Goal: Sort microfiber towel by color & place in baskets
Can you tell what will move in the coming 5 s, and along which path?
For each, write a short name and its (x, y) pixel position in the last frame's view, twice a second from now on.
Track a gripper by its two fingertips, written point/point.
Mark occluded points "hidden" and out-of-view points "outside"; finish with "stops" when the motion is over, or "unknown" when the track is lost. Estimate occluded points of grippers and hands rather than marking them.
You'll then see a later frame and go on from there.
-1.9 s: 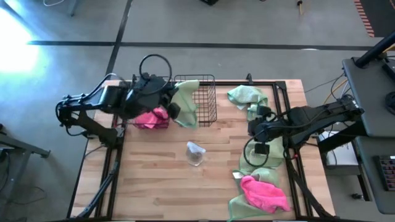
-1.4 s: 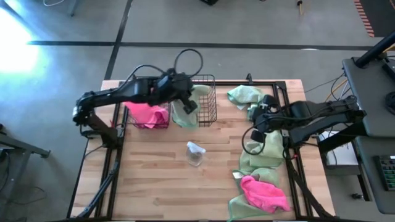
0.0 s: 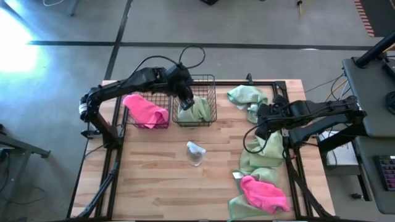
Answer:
robot's left gripper: (187, 92)/(189, 96) (176, 100)/(177, 105) (176, 110)/(177, 115) (178, 112)/(179, 117) (176, 112)/(177, 118) stops
robot's right gripper: (259, 117)/(262, 113) (262, 114)/(265, 110) (267, 98)/(271, 95) (270, 97)/(274, 95) (263, 94)/(268, 92) (251, 96)/(254, 94) (246, 96)/(249, 94) (248, 92)/(251, 90) (252, 90)/(255, 88) (256, 93)/(259, 91) (255, 102)/(258, 99)

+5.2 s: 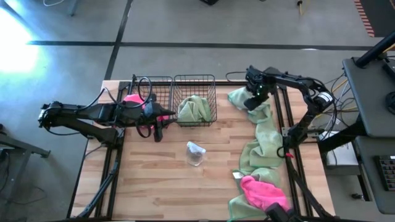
green microfiber towel: (251, 103) (251, 104) (251, 103) (246, 99) (226, 93) (206, 87) (196, 79) (188, 71) (194, 83) (198, 96) (195, 107)
robot's right gripper: (255, 105)/(258, 102) (256, 106)/(258, 105) (255, 105)/(255, 105) (243, 83)/(243, 83) (227, 69)/(227, 69) (209, 63)/(209, 63) (198, 51)/(198, 51) (192, 40)/(192, 40) (196, 66)/(196, 66) (198, 74)/(198, 73) (208, 86)/(209, 84)

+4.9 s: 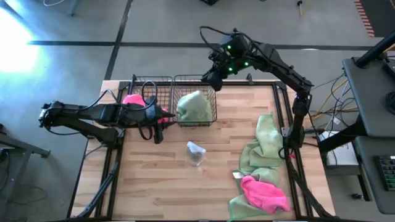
green microfiber towel: (263, 147) (263, 147) (263, 147) (263, 147) (263, 147) (263, 147) (262, 148) (255, 148) (242, 141) (219, 117) (202, 104)
robot's right gripper: (202, 80)/(204, 78) (227, 103)/(228, 100) (243, 124)/(245, 121) (251, 136)/(252, 135) (260, 143)/(262, 141) (263, 147)/(266, 145) (265, 152)/(268, 149) (259, 150)/(259, 150) (240, 138)/(240, 138) (225, 106)/(226, 106) (210, 88)/(210, 88)

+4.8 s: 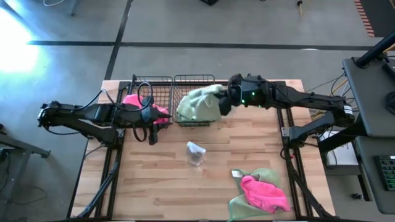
green microfiber towel: (206, 103) (197, 105) (195, 102) (197, 98) (197, 96) stops
robot's left gripper: (171, 117)/(172, 123) (168, 117)/(169, 123) (163, 115)/(164, 121) (163, 115)/(164, 121) (163, 115)/(164, 121) (163, 115)/(164, 121) (163, 116)/(164, 121) (163, 115)/(164, 121) (163, 117)/(164, 123) (165, 122)/(165, 127) (165, 130)/(164, 135)
robot's right gripper: (215, 92)/(215, 92) (201, 93)/(202, 92) (196, 87)/(197, 87) (203, 87)/(203, 87) (203, 82)/(203, 81) (200, 82)/(200, 82) (200, 86)/(203, 84) (233, 122)/(236, 119) (239, 149)/(242, 146) (252, 172)/(256, 168) (253, 193)/(257, 191)

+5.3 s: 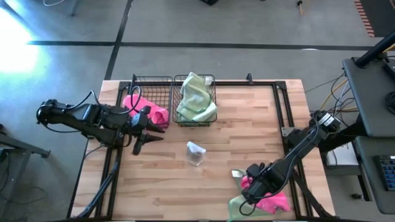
pink microfiber towel: (264, 195) (265, 195) (265, 195) (259, 194) (231, 180) (209, 144) (190, 110) (171, 105) (155, 101) (152, 98) (152, 96)
robot's left gripper: (164, 133)/(163, 138) (164, 133)/(163, 138) (164, 133)/(163, 138) (165, 132)/(164, 138) (165, 132)/(164, 138) (165, 132)/(164, 138) (157, 124)/(156, 130) (142, 113)/(141, 119) (129, 106)/(129, 112) (125, 106)/(125, 112) (125, 106)/(125, 112)
robot's right gripper: (259, 192)/(262, 190) (258, 193)/(261, 190) (258, 191)/(260, 190) (253, 193)/(253, 193) (233, 180)/(233, 180) (209, 141)/(209, 141) (194, 99)/(194, 99) (175, 88)/(175, 88) (155, 89)/(155, 88) (155, 83)/(155, 83) (155, 80)/(155, 80)

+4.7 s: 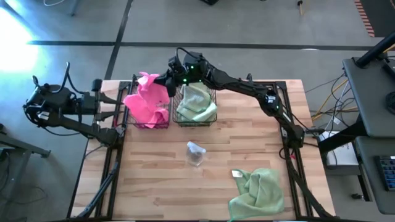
pink microfiber towel: (152, 96) (152, 96) (157, 101) (162, 106) stops
robot's left gripper: (125, 106)/(125, 112) (126, 106)/(125, 112) (126, 106)/(125, 112) (128, 105)/(128, 111) (150, 112)/(149, 118) (169, 122)/(169, 128) (179, 128)/(178, 134) (178, 132)/(177, 138) stops
robot's right gripper: (155, 80)/(155, 80) (155, 80)/(155, 80) (155, 82)/(156, 79) (186, 116)/(187, 113) (210, 130)/(212, 127) (236, 149)/(237, 146) (255, 169)/(256, 166) (264, 178)/(265, 174) (263, 181)/(265, 178) (261, 183)/(263, 179) (262, 181)/(262, 181)

